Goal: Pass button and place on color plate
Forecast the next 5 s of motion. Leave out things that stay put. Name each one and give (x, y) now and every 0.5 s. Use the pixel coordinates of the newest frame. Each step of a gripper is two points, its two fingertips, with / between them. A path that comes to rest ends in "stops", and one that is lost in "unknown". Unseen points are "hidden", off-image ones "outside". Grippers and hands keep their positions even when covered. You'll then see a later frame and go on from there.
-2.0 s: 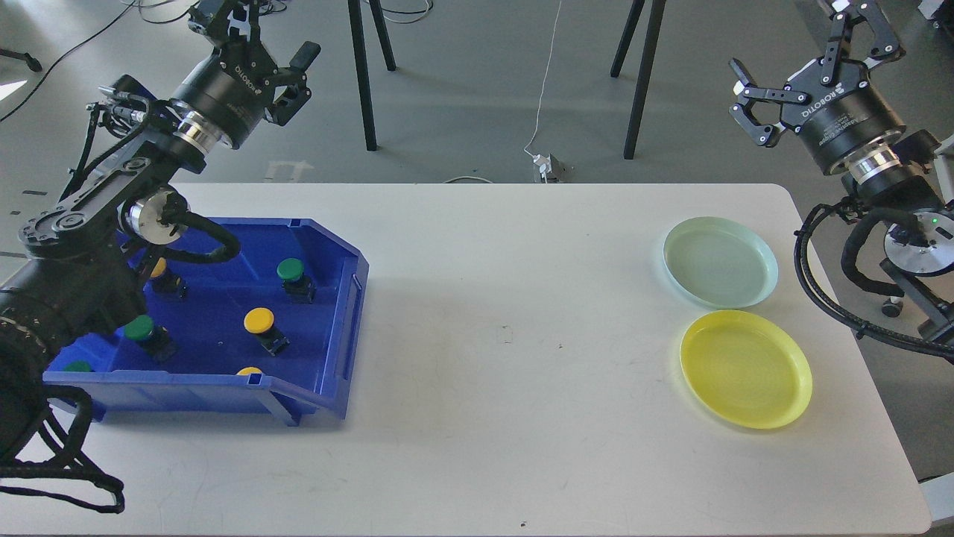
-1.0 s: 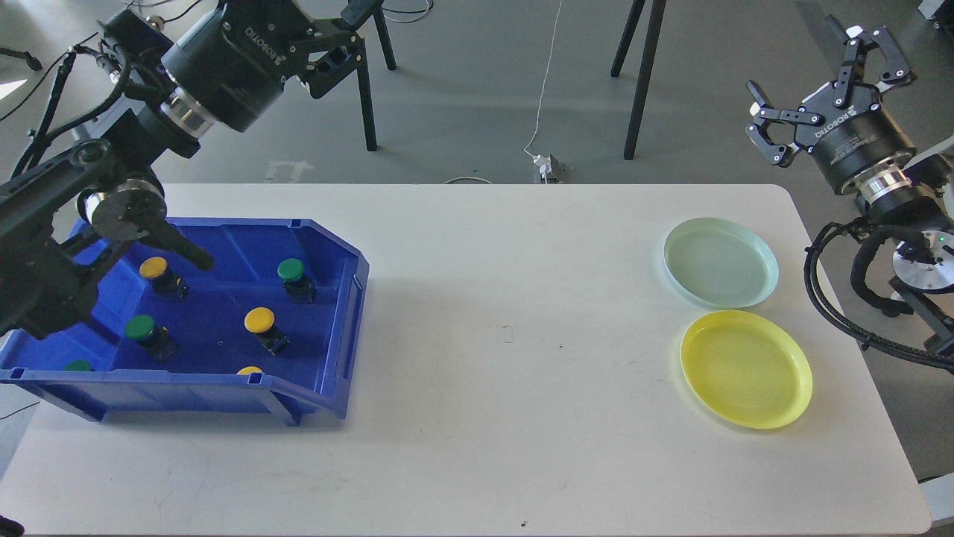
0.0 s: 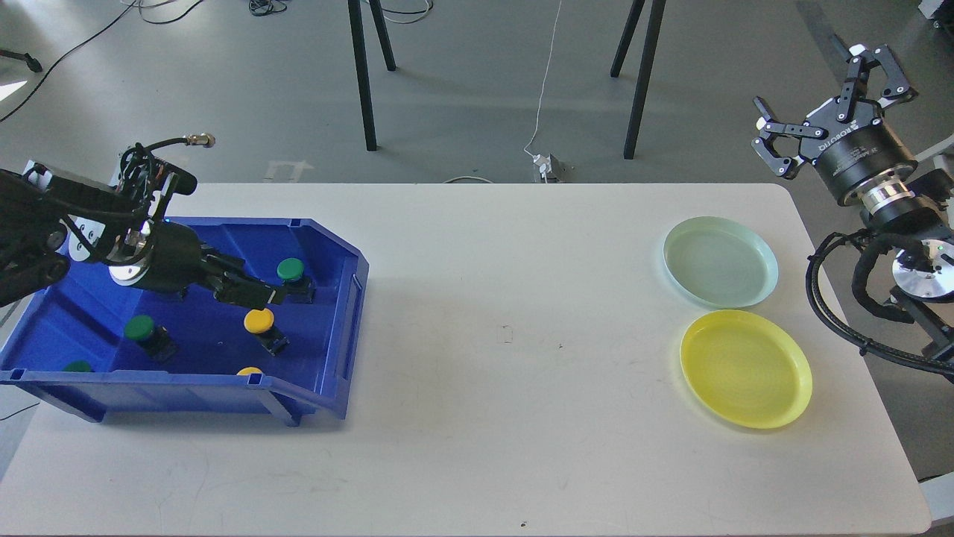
yellow push button: (265, 330) (265, 330) (267, 330) (271, 328) (265, 318) (255, 303) (220, 240) (412, 195) (508, 197) (518, 206) (528, 216)
robot's left gripper: (274, 294)/(232, 269) (267, 311)/(225, 289) (273, 325)/(232, 304) (282, 329)/(245, 310) (274, 332)/(252, 321) (266, 319)/(262, 317) (199, 233)/(195, 231) (394, 179)/(391, 179) (504, 209)/(500, 210) (511, 213)/(508, 214) (515, 210)/(512, 211)
robot's right gripper: (832, 36)/(760, 93) (832, 48)/(761, 103) (832, 59)/(762, 113) (844, 60)/(774, 115) (843, 70)/(774, 124) (843, 78)/(774, 131) (867, 79)/(797, 131) (769, 90)/(718, 154) (640, 204)/(608, 266) (610, 210)/(574, 273) (575, 201)/(541, 267)

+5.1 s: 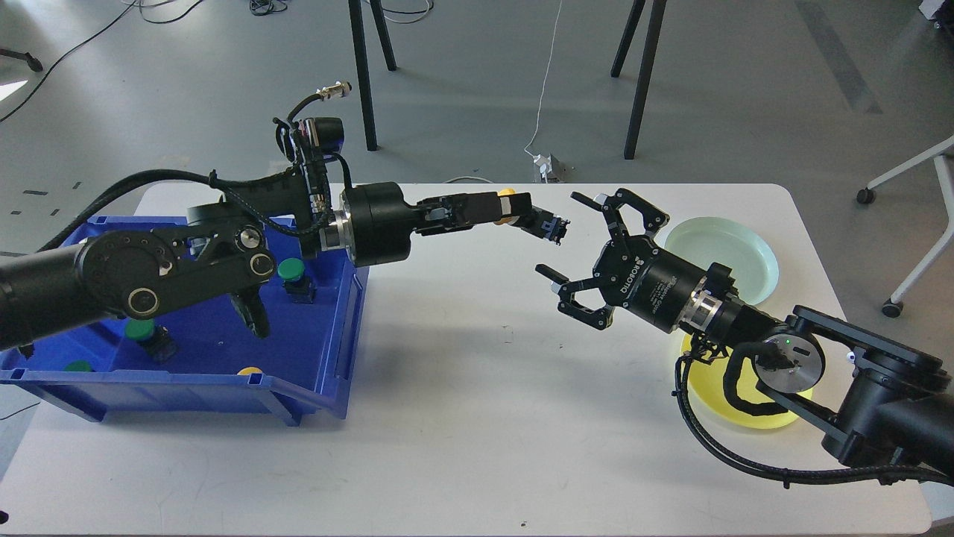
robot's left gripper: (516, 210)/(512, 211) (516, 210)/(512, 211) (516, 210)/(512, 211) (516, 210)/(512, 211) (516, 210)/(512, 211) (516, 209)/(512, 211) (516, 210)/(513, 211) (516, 210)/(512, 211) (516, 211)/(512, 212) (515, 210)/(511, 211) (521, 193)/(493, 208)
robot's right gripper: (572, 195)/(539, 262) (568, 195)/(534, 262) (570, 204)/(546, 252) (584, 200)/(556, 256) (577, 192)/(546, 255) (571, 191)/(539, 254) (565, 187)/(534, 252) (551, 188)/(523, 247) (545, 196)/(527, 236) (534, 210)/(530, 218) (529, 210)/(529, 211)

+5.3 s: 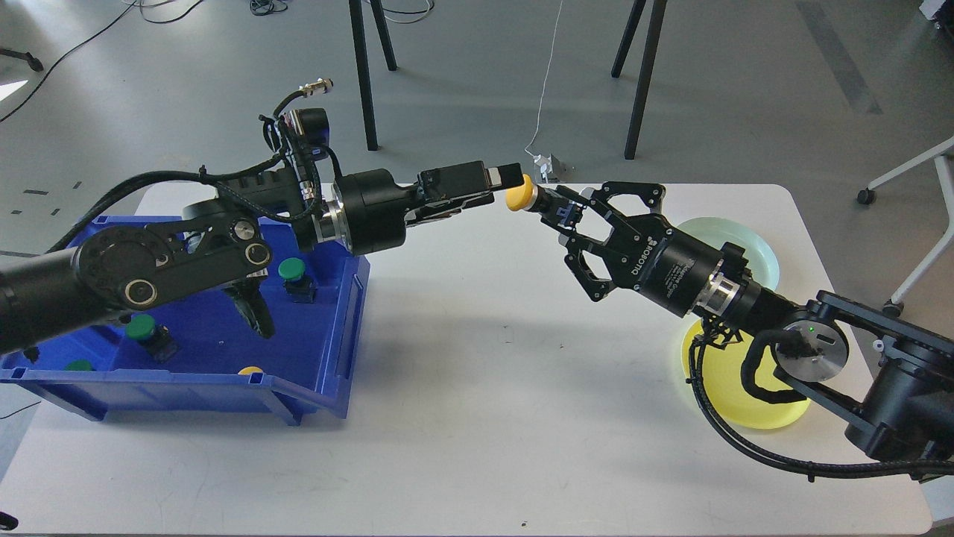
yellow push button: (544, 203) (715, 241) (744, 301) (747, 348) (740, 343) stops
robot's left gripper: (512, 180)/(485, 200) (508, 170)/(482, 197) (509, 169)/(484, 196) (507, 164)/(483, 192) (506, 160)/(482, 191) (382, 143)/(364, 178) (212, 268)/(165, 242) (181, 326)/(130, 306) (173, 329)/(121, 311) (170, 330)/(117, 311) (164, 342)/(114, 324)
robot's right gripper: (551, 200)/(551, 200) (745, 244)/(745, 244) (802, 319)/(801, 326) (763, 329)/(762, 358) (776, 304)/(767, 347) (889, 49)/(818, 123) (847, 80)/(779, 146) (843, 100)/(777, 165) (835, 115)/(770, 179) (830, 126)/(766, 189) (830, 135)/(767, 197)

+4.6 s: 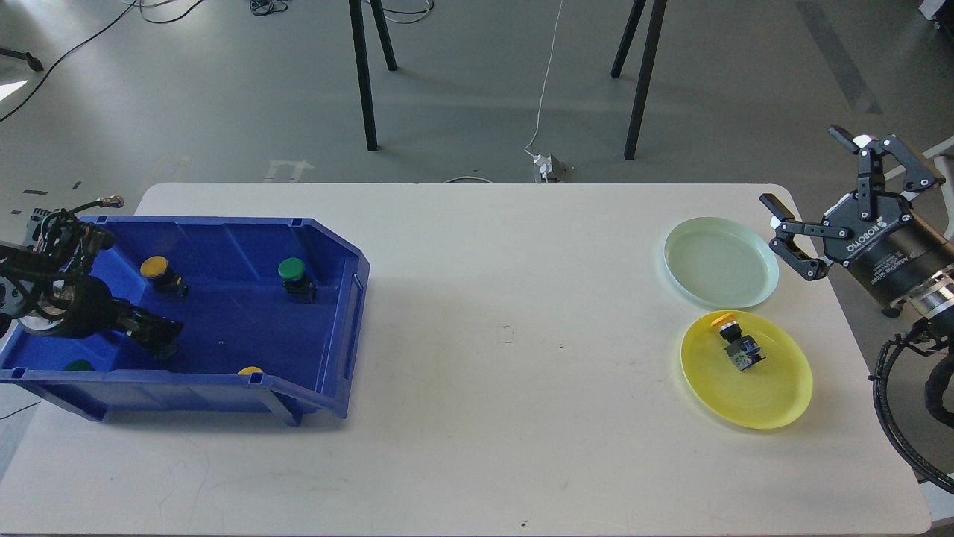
green push button: (149, 337) (152, 337) (153, 336) (157, 335) (176, 321) (223, 248) (442, 198) (501, 160) (498, 158) (493, 157) (490, 155)
robot's left gripper: (169, 330)/(116, 312) (163, 342)/(114, 324) (162, 338)/(130, 327) (155, 337)/(138, 331) (171, 321)/(156, 315) (212, 240)/(198, 235) (438, 192)/(432, 200) (485, 153)/(482, 167) (484, 151)/(480, 165) (479, 149)/(475, 163) (476, 148)/(472, 162)
robot's right gripper: (830, 127)/(766, 190) (830, 136)/(766, 198) (828, 144)/(766, 205) (829, 152)/(767, 212) (832, 155)/(770, 214) (831, 155)/(768, 214) (838, 127)/(776, 188) (685, 129)/(652, 185) (568, 139)/(549, 192) (513, 123)/(502, 177) (500, 129)/(493, 170)

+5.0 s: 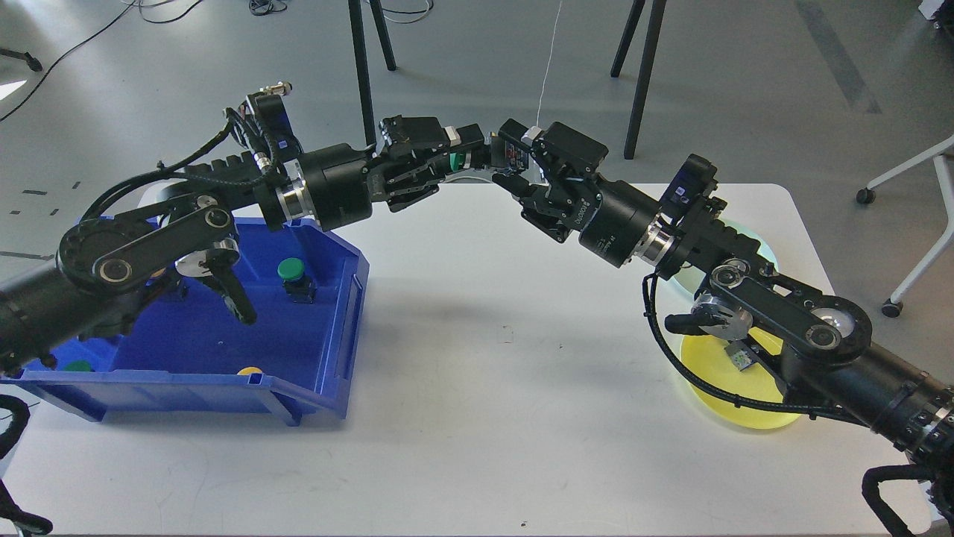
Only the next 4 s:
green push button: (490, 155) (487, 154) (489, 155) (498, 151) (633, 182) (742, 233) (744, 255) (722, 278) (720, 280)
robot's left gripper: (476, 148)/(472, 162) (474, 146)/(470, 161) (473, 142)/(467, 167) (471, 132)/(461, 177) (471, 131)/(461, 176) (461, 124)/(452, 170) (461, 123)/(451, 169) (452, 111)/(447, 161) (283, 11)/(297, 73)
robot's right gripper: (500, 129)/(493, 170) (497, 133)/(494, 156) (491, 144)/(490, 154) (492, 143)/(491, 153) (650, 120)/(649, 128) (747, 235)/(754, 239) (748, 226)/(778, 241) (753, 198)/(794, 223) (783, 20)/(747, 80)

